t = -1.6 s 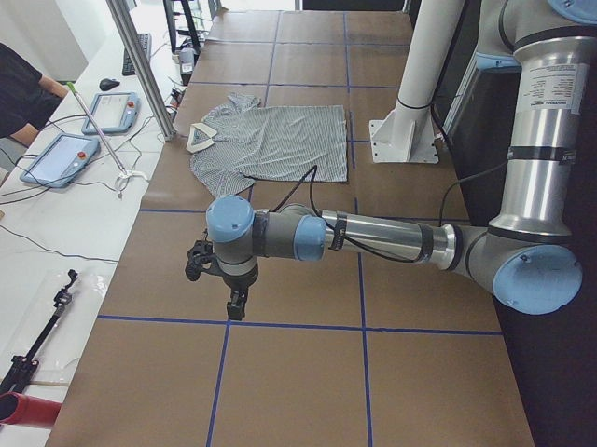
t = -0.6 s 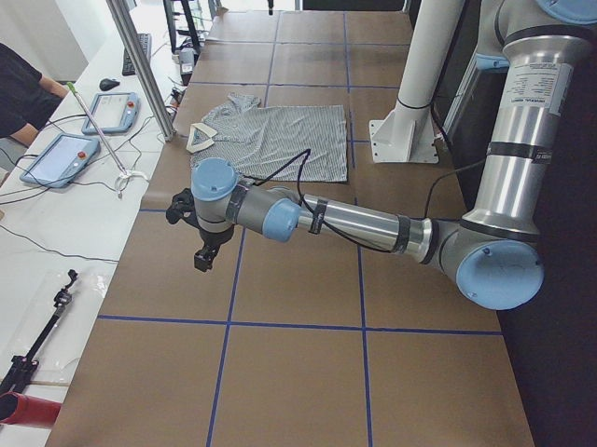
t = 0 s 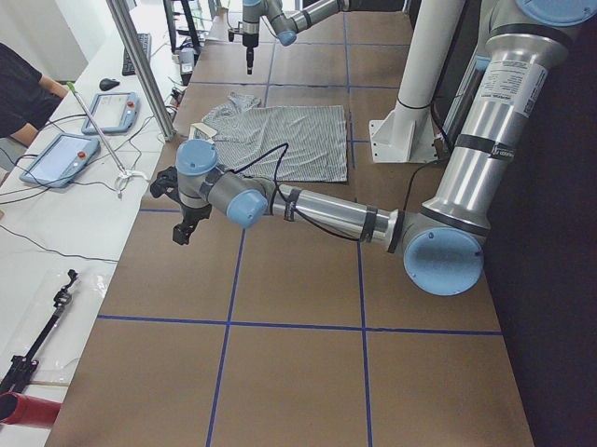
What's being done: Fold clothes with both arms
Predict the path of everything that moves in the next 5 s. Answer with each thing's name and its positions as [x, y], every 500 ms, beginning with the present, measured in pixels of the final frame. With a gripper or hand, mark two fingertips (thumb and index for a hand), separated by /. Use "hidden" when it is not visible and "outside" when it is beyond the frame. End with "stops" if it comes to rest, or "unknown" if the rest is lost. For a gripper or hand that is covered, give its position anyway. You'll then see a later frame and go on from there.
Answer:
robot's left gripper: [186, 242]/[206, 219] [185, 237]/[204, 215] [185, 231]/[203, 209] [188, 221]/[204, 199] stops
robot's right gripper: [250, 75]/[250, 67] [250, 79]/[250, 72] [245, 80]/[246, 72] [234, 88]/[235, 78] [236, 95]/[237, 86] [235, 98]/[236, 90] [235, 99]/[236, 91] [235, 98]/[235, 95] [233, 97]/[233, 97] [232, 97]/[232, 97] [228, 110]/[228, 110]

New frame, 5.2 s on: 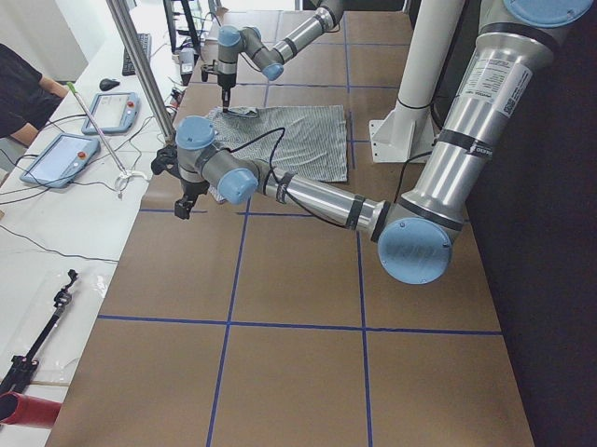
robot's left gripper: [186, 216]/[203, 194] [187, 212]/[203, 191] [206, 195]/[213, 174] [216, 199]/[218, 180] [218, 205]/[220, 187] [221, 208]/[223, 190] [221, 205]/[223, 192] [222, 197]/[222, 196] [224, 175]/[224, 174] [228, 154]/[228, 153] [226, 148]/[226, 147]
robot's right gripper: [225, 114]/[225, 114] [224, 118]/[224, 108] [231, 104]/[233, 93] [254, 77]/[257, 66] [260, 72]/[263, 62] stops

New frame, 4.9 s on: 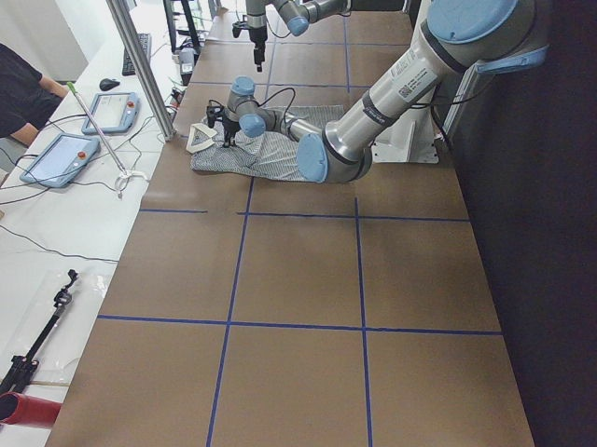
robot's left gripper: [227, 148]/[227, 147] [226, 149]/[225, 135] [244, 157]/[244, 138] [266, 155]/[268, 135] [272, 147]/[274, 127] [272, 145]/[274, 125] [272, 145]/[274, 124] [272, 145]/[274, 125] [280, 154]/[280, 134] [312, 174]/[307, 156] [338, 182]/[330, 167]
robot's right gripper: [260, 73]/[263, 64] [261, 73]/[263, 64] [279, 76]/[281, 67] [316, 97]/[319, 88] [333, 108]/[336, 99] [337, 112]/[339, 101] [339, 112]/[340, 105] [340, 109]/[341, 109] [341, 105]/[341, 105] [340, 102]/[340, 101] [338, 101]/[338, 101]

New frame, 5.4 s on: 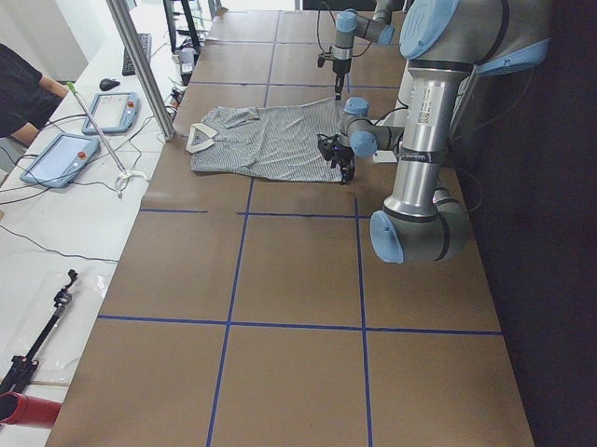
striped polo shirt: [271, 142] [271, 142] [271, 142] [271, 142] [275, 142] [284, 139] [293, 137] [291, 140] [286, 142] [279, 143] [274, 143]
robot's left gripper: [342, 184]/[333, 169] [344, 187]/[335, 173] [345, 188]/[337, 175] [345, 186]/[339, 177] [343, 179]/[343, 178] [348, 167]/[348, 166] [371, 151]/[370, 150] [377, 145]/[376, 145] [314, 153]/[314, 153] [304, 154]/[304, 153] [289, 157]/[289, 156]
robot's right gripper: [338, 101]/[338, 100] [338, 101]/[338, 100] [338, 100]/[338, 100] [338, 100]/[338, 100] [338, 100]/[338, 100] [341, 92]/[341, 92] [360, 83]/[360, 83] [360, 81]/[360, 81] [301, 85]/[301, 85] [291, 84]/[291, 84] [281, 82]/[282, 82]

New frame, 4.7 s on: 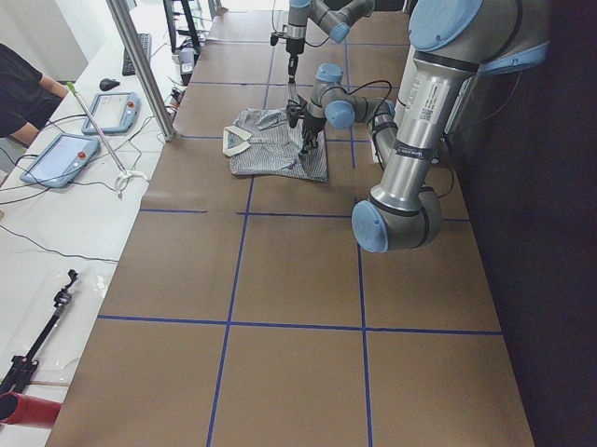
human hand on the right: outside outside outside outside outside outside outside [67, 83]/[74, 90] [79, 81]/[88, 87] [92, 80]/[102, 83] [103, 78]/[114, 80]
robot's left gripper: [301, 154]/[301, 153] [284, 159]/[284, 158] [270, 163]/[270, 163] [259, 162]/[259, 162] [247, 172]/[246, 172] [242, 170]/[242, 170] [241, 170]/[241, 169] [242, 172]/[240, 163] [246, 164]/[244, 147] [252, 156]/[250, 138] [254, 150]/[252, 132]
robot's right gripper: [290, 84]/[290, 84] [276, 82]/[277, 82] [263, 88]/[263, 88] [254, 90]/[254, 90] [249, 93]/[249, 93] [245, 97]/[245, 97] [245, 97]/[245, 97] [244, 99]/[246, 95] [249, 99]/[253, 92] [275, 103]/[279, 96] [293, 111]/[297, 102]

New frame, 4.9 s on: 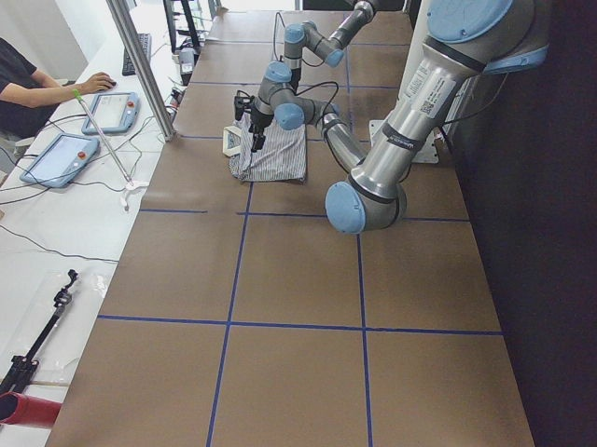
striped polo shirt: [268, 144] [268, 144] [271, 142] [281, 136] [292, 129] [311, 120] stops
robot's left gripper: [253, 151]/[252, 133] [255, 147]/[254, 129] [256, 146]/[254, 128] [257, 144]/[255, 126] [261, 138]/[259, 119] [269, 134]/[267, 115] [307, 143]/[300, 127] [343, 157]/[332, 144] [342, 159]/[331, 146] [340, 158]/[330, 147] [336, 154]/[334, 152]
robot's right gripper: [291, 110]/[296, 101] [299, 115]/[303, 105] [302, 114]/[303, 111] [308, 107]/[308, 107] [340, 93]/[340, 92] [363, 90]/[363, 89] [347, 85]/[350, 78] [326, 76]/[330, 69] stops

